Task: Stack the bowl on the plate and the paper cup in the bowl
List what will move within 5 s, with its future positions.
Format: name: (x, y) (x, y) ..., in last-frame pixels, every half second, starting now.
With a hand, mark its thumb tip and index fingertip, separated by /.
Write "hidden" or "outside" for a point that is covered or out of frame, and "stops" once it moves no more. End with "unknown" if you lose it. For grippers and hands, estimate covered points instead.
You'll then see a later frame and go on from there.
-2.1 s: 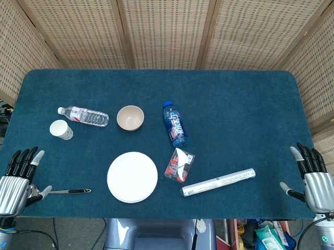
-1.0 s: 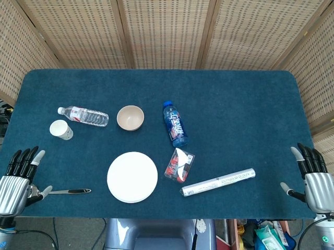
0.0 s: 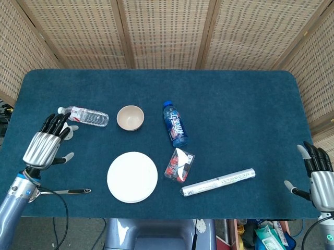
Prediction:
beige bowl: (130, 118) (130, 118) (130, 118) (130, 118) (130, 119) (130, 120) (125, 121) (126, 149) (130, 166) (131, 171) (130, 174)
left robot hand: (73, 154)/(77, 127) (100, 136)/(105, 117) (114, 134)/(119, 119) (119, 132)/(123, 121) (123, 131)/(126, 122) (122, 130)/(125, 122) (116, 132)/(118, 127) (113, 160)/(116, 156) (117, 174)/(120, 171) (119, 180)/(123, 174) (111, 183)/(123, 166)
right robot hand: (285, 182)/(298, 146) (288, 180)/(302, 144) (292, 178)/(307, 142) (293, 177)/(309, 141) (295, 176)/(312, 141) (295, 176)/(312, 141) (293, 177)/(309, 141) (297, 177)/(316, 141) stops

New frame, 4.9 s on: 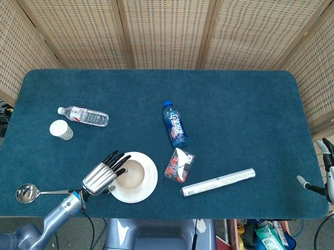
white paper cup: (62, 130) (62, 130) (62, 130) (62, 130) (62, 130) (63, 129) (64, 127) (82, 129) (114, 149) (128, 168) (128, 172)
left robot hand: (115, 187)/(127, 170) (92, 166)/(101, 145) (55, 142)/(56, 122) (38, 140)/(38, 126) (49, 139)/(49, 130) (56, 137)/(56, 131) (60, 134)/(60, 130) (77, 138)/(77, 132) (106, 158)/(108, 153) (119, 176)/(122, 172) (119, 179)/(123, 174)

